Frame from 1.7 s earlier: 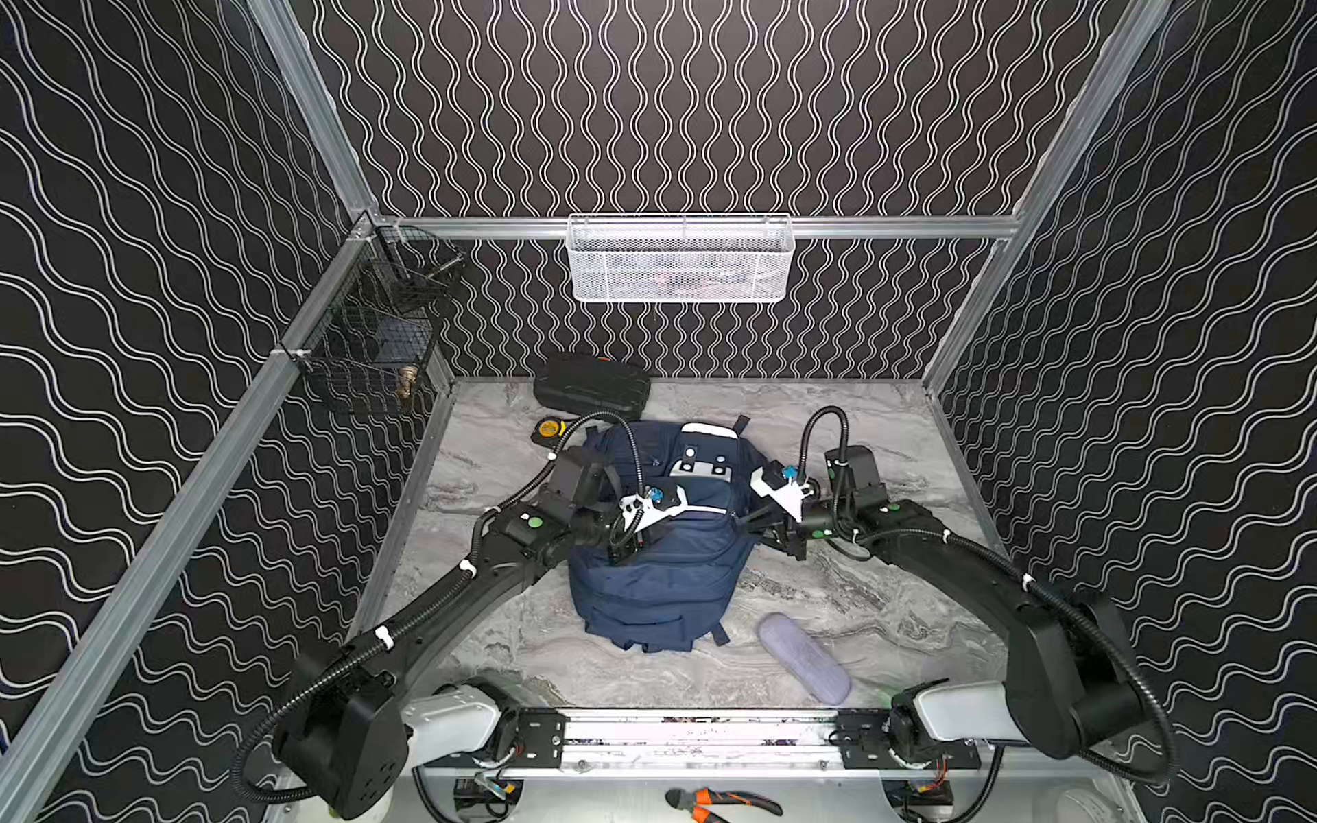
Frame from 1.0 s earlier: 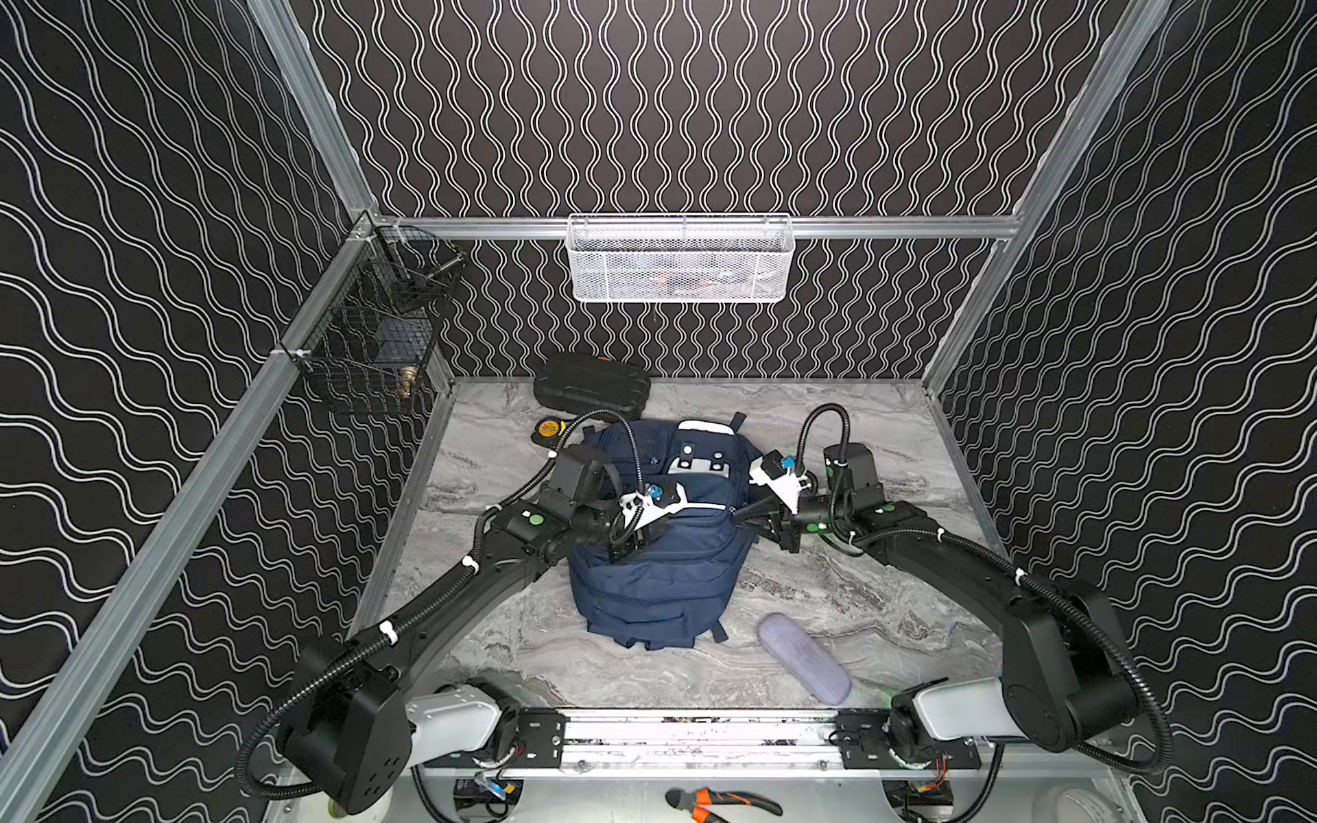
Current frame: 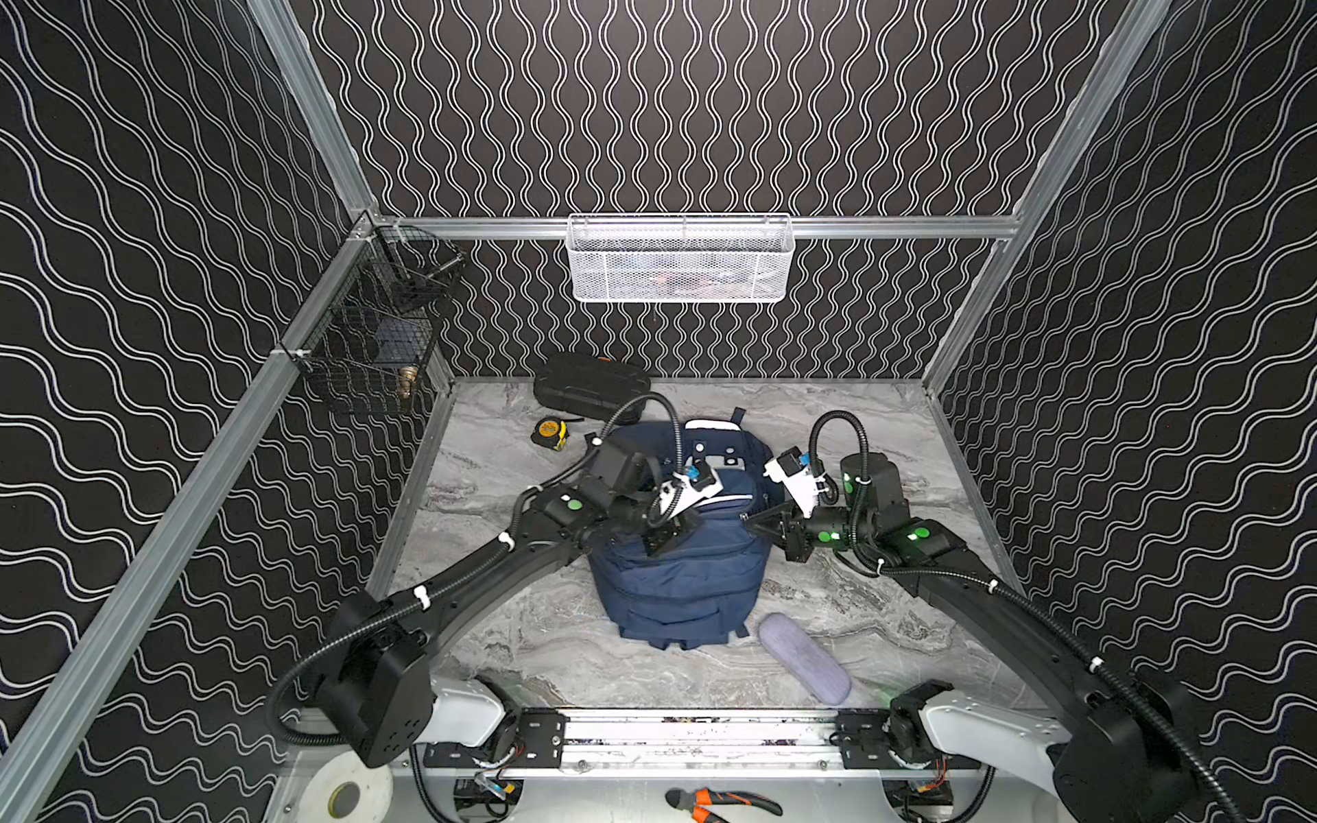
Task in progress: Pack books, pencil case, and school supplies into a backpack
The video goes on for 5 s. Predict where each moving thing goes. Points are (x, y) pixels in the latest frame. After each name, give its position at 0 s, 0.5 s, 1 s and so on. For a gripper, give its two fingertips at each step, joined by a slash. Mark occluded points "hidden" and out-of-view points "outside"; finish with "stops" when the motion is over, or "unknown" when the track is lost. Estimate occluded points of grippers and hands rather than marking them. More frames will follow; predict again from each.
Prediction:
navy blue backpack: (681, 533) (689, 529) (698, 526) (706, 523) (706, 521) (714, 517) (723, 510) (731, 505) (739, 501) stops
left gripper: (691, 525)/(698, 531) (689, 536)/(695, 542) (687, 547)/(692, 553) (685, 558)/(689, 564) (687, 551)/(691, 557) (705, 528)/(710, 534) (718, 506)/(724, 512) (711, 509)/(717, 515) (700, 517)/(704, 523) (701, 514)/(705, 520) (713, 512)/(717, 518)
right gripper: (743, 523)/(745, 516) (752, 518)/(755, 512) (762, 514)/(764, 508) (772, 510)/(774, 504) (768, 507)/(770, 501) (751, 509)/(753, 503) (744, 497)/(746, 491) (756, 493)/(758, 487) (773, 492)/(775, 486) (776, 492)/(778, 486) (759, 497)/(761, 491)

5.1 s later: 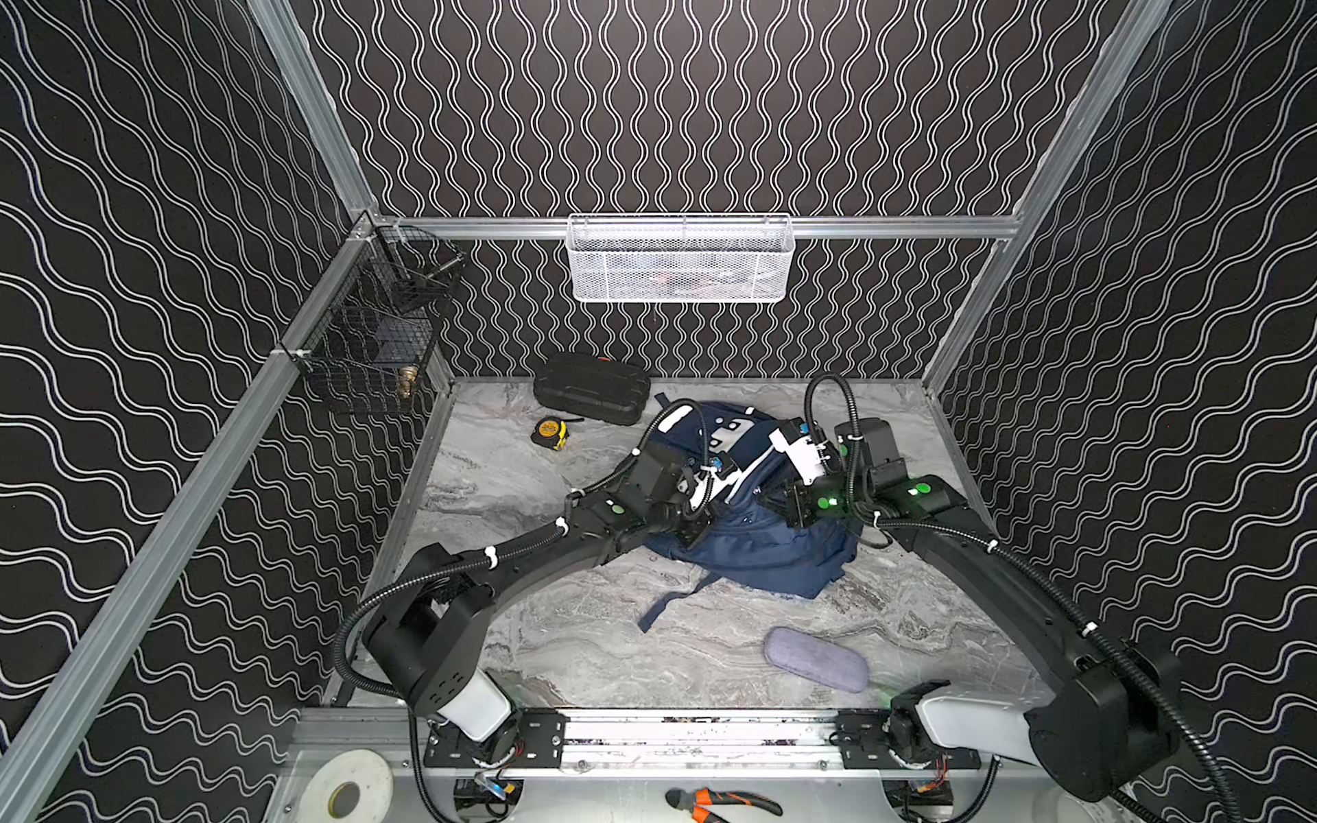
navy blue backpack: (745, 500) (743, 496) (739, 498) (749, 500) (746, 503) (728, 489) (721, 482) stops
lavender pencil case: (815, 658) (815, 658) (815, 658) (815, 658) (815, 658) (815, 658) (815, 658) (814, 660) (814, 661) (813, 663) (816, 574)
left gripper: (716, 512)/(720, 518) (714, 492)/(720, 498) (710, 486)/(716, 492) (724, 494)/(731, 500) (730, 499)/(736, 505) (729, 495)/(743, 504) (771, 597)/(778, 634) (790, 629)/(790, 672) (800, 637)/(794, 679) (811, 644)/(798, 685) (801, 567)/(804, 605)
right gripper: (755, 498)/(757, 492) (761, 484)/(763, 477) (757, 492)/(759, 486) (745, 498)/(747, 492) (736, 503)/(738, 497) (743, 504)/(748, 488) (799, 532)/(807, 509) (824, 536)/(833, 511) (838, 532)/(849, 506) (852, 529)/(864, 502) (862, 514)/(857, 474)

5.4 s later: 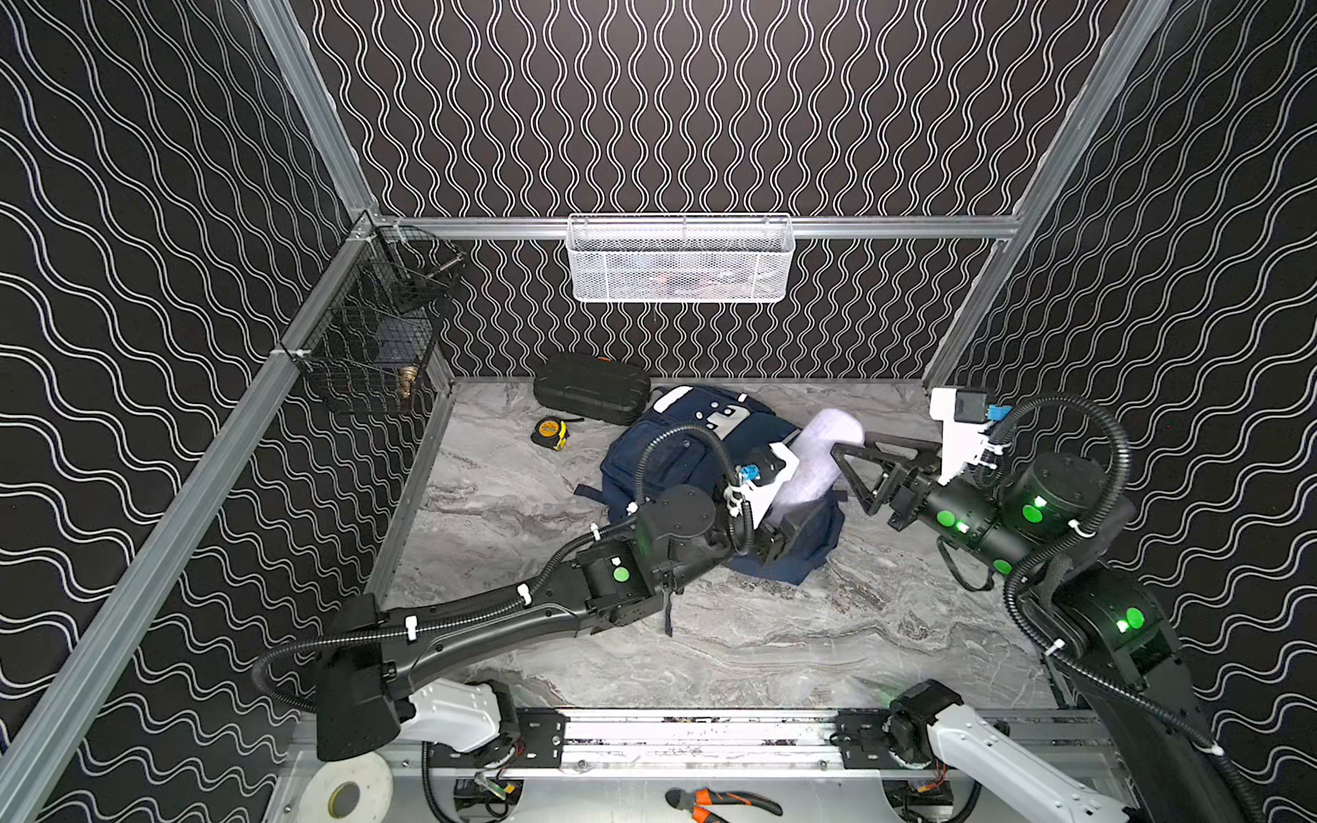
navy blue backpack: (720, 481) (720, 481) (720, 481) (720, 481) (720, 481) (720, 481) (736, 500) (747, 514) stops
lavender pencil case: (811, 467) (809, 455) (850, 418) (901, 432) (889, 444) (877, 457) (841, 465) (804, 479) hidden (770, 492) hidden
left gripper: (788, 479)/(817, 506) (787, 470)/(817, 498) (784, 461)/(829, 492) (780, 463)/(807, 481) (776, 467)/(796, 482) (771, 472)/(786, 483) (765, 470)/(773, 477) (761, 468)/(770, 475) (764, 466)/(772, 473) (768, 466)/(776, 472) (772, 471)/(784, 482)
right gripper: (862, 502)/(836, 446) (836, 487)/(806, 446) (858, 442)/(836, 409) (899, 461)/(885, 422) (888, 471)/(873, 433) (876, 482)/(862, 445) (844, 478)/(831, 449) (810, 488)/(800, 463) (787, 486)/(783, 460) (811, 506)/(811, 474) (838, 516)/(831, 483)

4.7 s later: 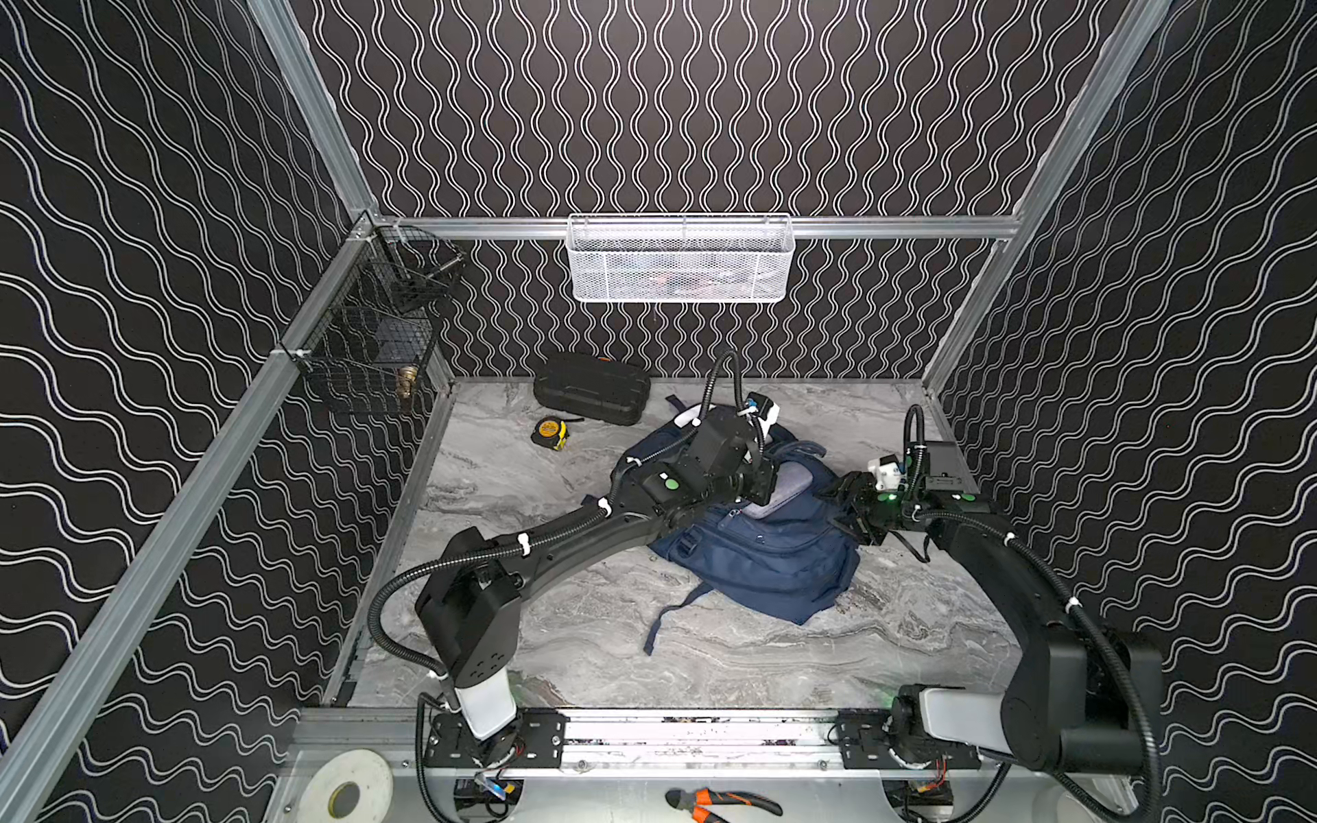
navy blue backpack: (743, 510) (743, 512) (739, 512) (735, 512) (735, 512) (732, 511) (731, 510) (733, 510) (735, 510) (736, 526) (738, 542)
left gripper: (770, 467)/(778, 473) (774, 473)/(788, 488) (698, 451)/(720, 467) (655, 461)/(672, 486) (643, 499)/(653, 523) (639, 521)/(646, 535) (634, 529)/(638, 537) (637, 531)/(641, 539) (640, 533)/(644, 541) (671, 555)/(675, 563) (702, 578)/(706, 584)
right gripper: (829, 521)/(831, 486) (844, 512)/(831, 481) (776, 537)/(780, 508) (723, 537)/(723, 510) (669, 527)/(671, 507) (652, 523)/(655, 512) (638, 525)/(642, 516) (674, 531)/(678, 523) (710, 537)/(714, 529) (720, 560)/(723, 552) (731, 584)/(733, 576)

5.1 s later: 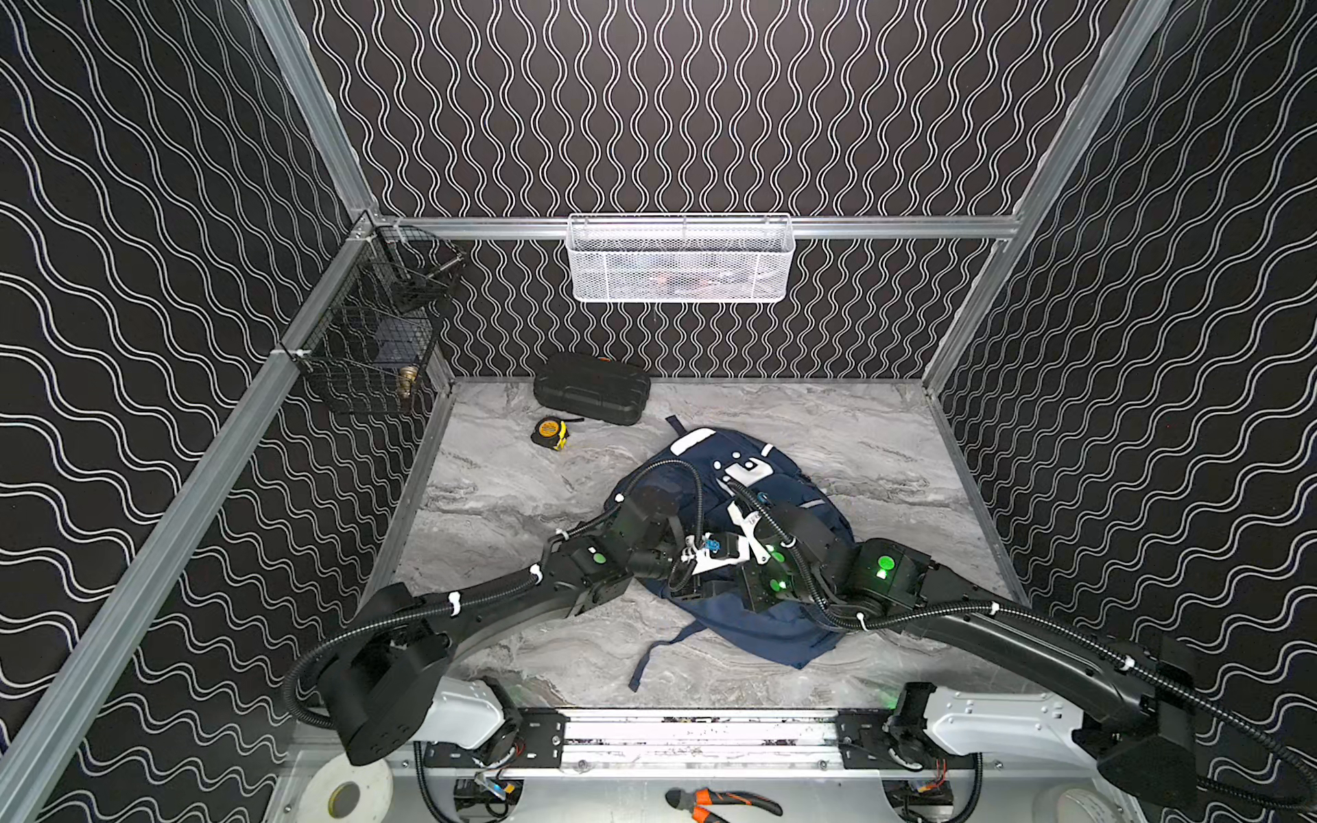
navy blue backpack: (739, 545) (740, 545) (733, 545) (723, 549) (718, 556) (712, 557) (705, 553) (699, 550) stops
left gripper: (708, 582)/(712, 588) (700, 581)/(704, 587) (687, 578)/(691, 584) (681, 572)/(685, 578) (689, 572)/(693, 579) (688, 574)/(692, 580) (680, 567)/(684, 573) (674, 565)/(678, 572) (681, 584)/(685, 591) (690, 581)/(694, 587) (696, 580)/(700, 586)
right gripper: (733, 588)/(735, 580) (742, 582)/(744, 574) (755, 580)/(757, 572) (759, 575)/(761, 567) (741, 580)/(743, 571) (745, 581)/(748, 572) (767, 575)/(769, 566) (776, 574)/(778, 566) (735, 595)/(737, 586) stops

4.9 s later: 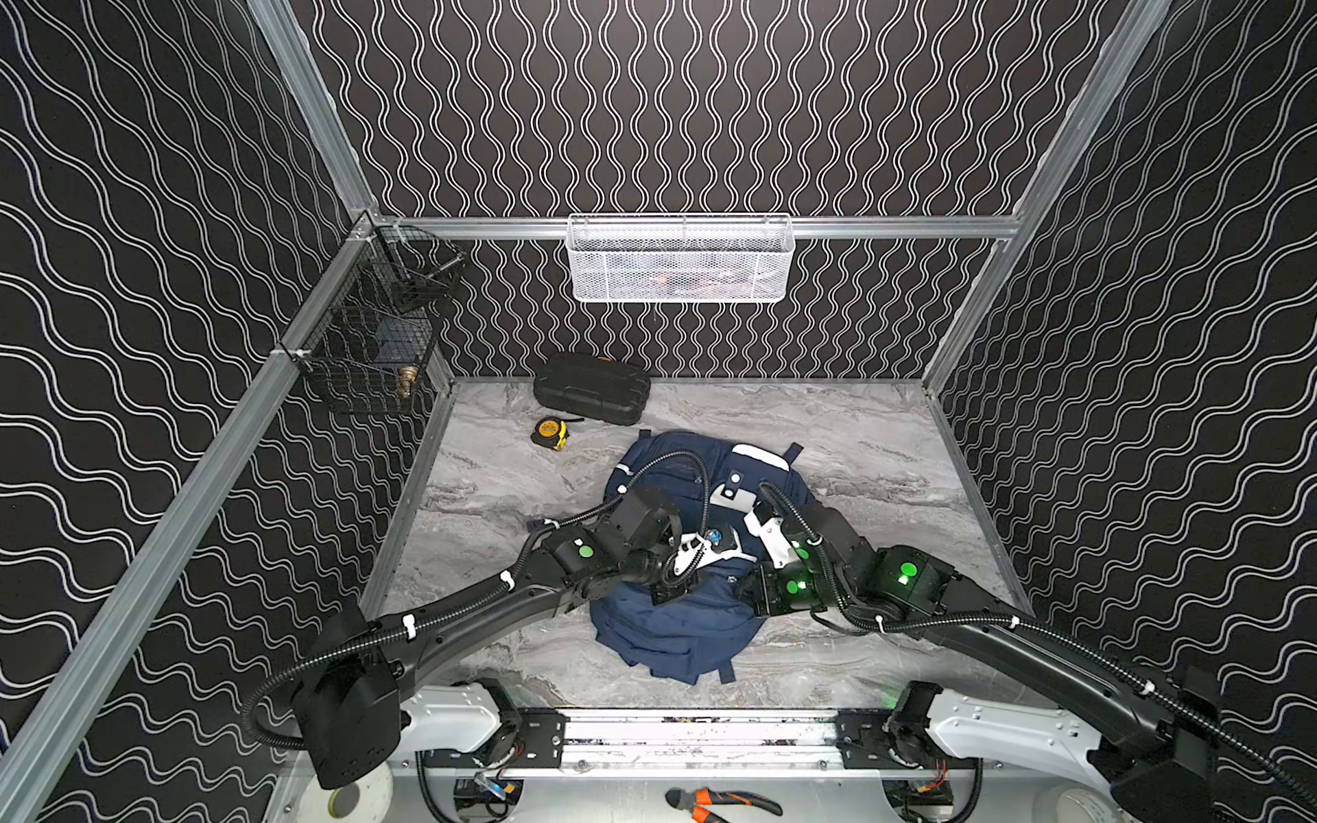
left gripper: (696, 580)/(700, 586) (695, 580)/(699, 587) (689, 585)/(693, 591) (681, 595)/(685, 601) (670, 534)/(681, 546) (658, 473)/(677, 492) (545, 473)/(572, 477) (519, 510)/(549, 514) (528, 509)/(564, 511) (529, 504)/(570, 503) (523, 498)/(566, 496)
right gripper: (737, 591)/(739, 582) (744, 584)/(746, 576) (758, 578)/(760, 569) (772, 570)/(774, 562) (809, 536)/(818, 515) (846, 502)/(862, 469) (893, 510)/(920, 484) (868, 539)/(891, 510) (858, 527)/(876, 495) (852, 521)/(866, 486) (852, 521)/(866, 486)

